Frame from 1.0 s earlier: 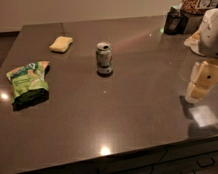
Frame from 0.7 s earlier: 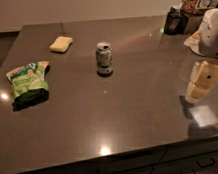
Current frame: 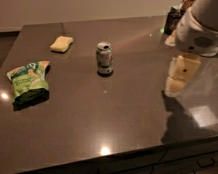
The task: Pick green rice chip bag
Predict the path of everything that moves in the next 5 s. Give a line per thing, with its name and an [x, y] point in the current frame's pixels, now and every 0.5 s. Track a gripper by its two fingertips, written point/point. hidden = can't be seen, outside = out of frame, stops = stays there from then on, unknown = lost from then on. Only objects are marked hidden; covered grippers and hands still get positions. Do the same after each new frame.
robot gripper: [170, 94]/[167, 43] [136, 88]/[142, 41] [107, 86]/[118, 40] [84, 82]/[100, 39] [63, 81]/[83, 42] [43, 83]/[67, 45] [28, 87]/[56, 50] [17, 91]/[50, 56] [9, 92]/[45, 60] [8, 93]/[43, 62] [12, 94]/[42, 66]

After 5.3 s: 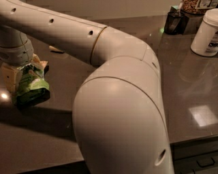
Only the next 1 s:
green rice chip bag: [30, 83] [28, 74] [27, 65]
robot gripper: [14, 94]/[41, 68] [19, 82]/[37, 64] [25, 70]/[33, 60]

